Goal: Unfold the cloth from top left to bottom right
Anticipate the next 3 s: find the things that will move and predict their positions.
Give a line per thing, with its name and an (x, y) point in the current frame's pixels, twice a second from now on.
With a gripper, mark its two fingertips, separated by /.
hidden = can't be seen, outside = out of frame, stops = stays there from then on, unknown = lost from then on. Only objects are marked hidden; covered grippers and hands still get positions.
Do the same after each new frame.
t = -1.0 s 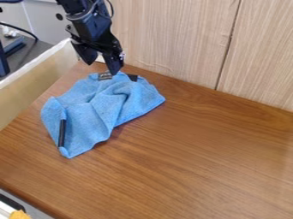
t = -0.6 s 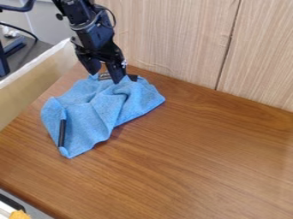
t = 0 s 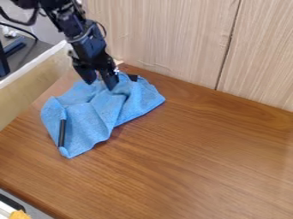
blue cloth: (99, 110) (99, 110) (100, 109) (101, 108) (109, 107) (124, 110) (132, 115)
black robot gripper: (90, 84)/(111, 90) (92, 93)/(110, 98) (101, 87)/(114, 91) (111, 81)/(119, 84) (132, 79)/(137, 81) (156, 100)/(161, 103) (164, 125)/(170, 128)

